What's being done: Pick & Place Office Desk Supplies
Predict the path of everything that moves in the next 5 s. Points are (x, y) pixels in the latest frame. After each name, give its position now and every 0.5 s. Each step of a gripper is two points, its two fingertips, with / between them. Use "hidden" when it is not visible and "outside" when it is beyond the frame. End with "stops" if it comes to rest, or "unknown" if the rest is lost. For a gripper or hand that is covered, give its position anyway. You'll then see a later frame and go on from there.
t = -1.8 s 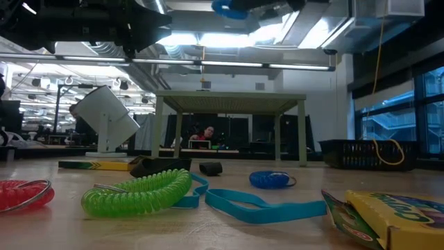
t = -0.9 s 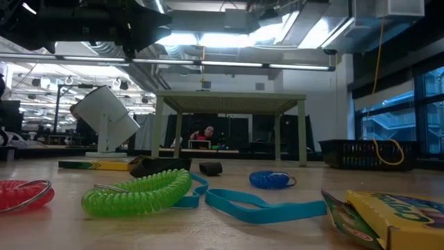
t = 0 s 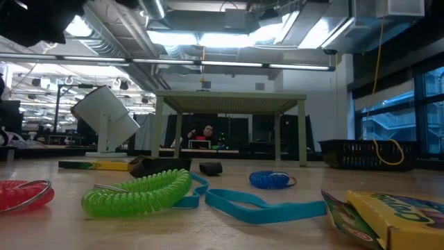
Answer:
robot's left gripper: outside outside (173, 21)/(162, 3) outside (174, 1)/outside (174, 1)/outside (174, 1)/outside (173, 1)/outside (173, 1)/outside (174, 1)/outside (177, 6)/outside
robot's right gripper: outside outside outside (340, 61)/(329, 71) (291, 89)/(283, 97) (283, 137)/(271, 138) (275, 180)/(263, 176) (270, 182)/(268, 181) (236, 93)/(237, 95) outside outside

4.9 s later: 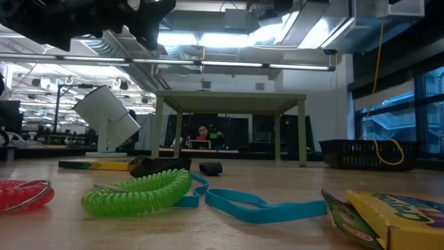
red coil keychain: (18, 195) (18, 195) (18, 195) (18, 195) (18, 195) (18, 195) (18, 195) (18, 195) (27, 183) (39, 170) (101, 137)
robot's left gripper: (175, 3)/outside (181, 15)/outside (181, 16)/outside (181, 19)/(171, 3) (182, 20)/(172, 4) (172, 4)/outside (159, 35)/(131, 5) (81, 106)/outside (66, 195)/outside (52, 201)/outside (138, 143)/(130, 146)
robot's right gripper: outside outside outside outside outside outside (431, 6)/(419, 40) (417, 13)/(404, 44) (395, 18)/(387, 45) (391, 18)/(384, 45) (350, 7)/(349, 33)

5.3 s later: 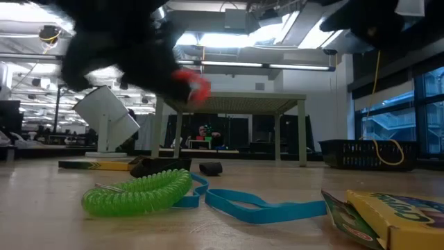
red coil keychain: (190, 87) (224, 44) (240, 22) (243, 18) (245, 15) (246, 13) (249, 14) (284, 29) (402, 67) hidden hidden
robot's left gripper: (194, 97)/(192, 99) (239, 42)/(240, 42) (242, 34)/(243, 34) (250, 18)/(250, 17) (250, 16)/(251, 15) (250, 16)/(251, 15) (250, 19)/(251, 14) (238, 38)/(245, 32) (236, 46)/(242, 40) (235, 48)/(241, 42) (235, 48)/(241, 43)
robot's right gripper: outside/(321, 19) (297, 4)/(297, 23) outside outside outside outside outside (271, 8)/(271, 9) outside outside outside

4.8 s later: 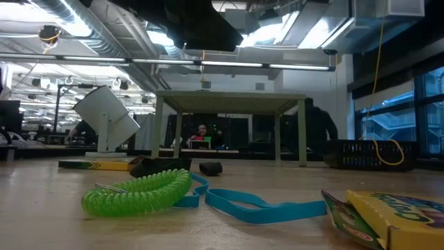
green coil keychain: (137, 194) (137, 194) (137, 194) (137, 194) (137, 194) (137, 194) (147, 193) (159, 185) (177, 147) (190, 121) hidden
robot's left gripper: (235, 48)/(241, 43) (234, 48)/(241, 43) (222, 73)/(219, 62) (165, 87)/(128, 74) (165, 66)/(103, 43) (113, 108)/outside (145, 200)/(30, 238) (171, 202)/(96, 227) (161, 206)/(147, 212) (218, 52)/(216, 51) outside
robot's right gripper: outside outside outside outside (413, 30)/(414, 43) (390, 24)/(393, 38) (374, 18)/(380, 33) (374, 17)/(380, 33) (374, 17)/(380, 33) (365, 13)/(371, 29) (355, 6)/(360, 22)

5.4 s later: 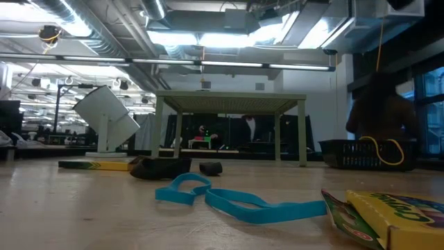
robot's left gripper: outside outside outside outside outside outside outside (248, 15)/(249, 3) (247, 18)/(247, 7) (246, 20)/(247, 9) (219, 76)/(212, 71)

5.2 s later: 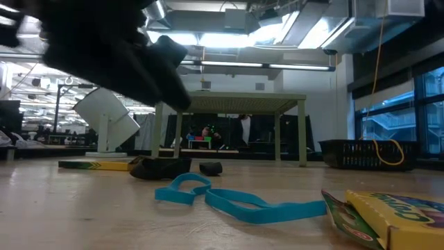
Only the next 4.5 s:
teal elastic band: (182, 190) (182, 190) (185, 190) (194, 184) (220, 115) hidden hidden hidden hidden hidden
robot's left gripper: (187, 106)/(159, 103) (176, 154)/(112, 162) (197, 198)/(155, 213) (181, 204)/(180, 205) (223, 111)/(222, 111) outside outside outside outside outside
robot's right gripper: outside outside outside outside (351, 20)/(362, 47) outside outside outside outside outside

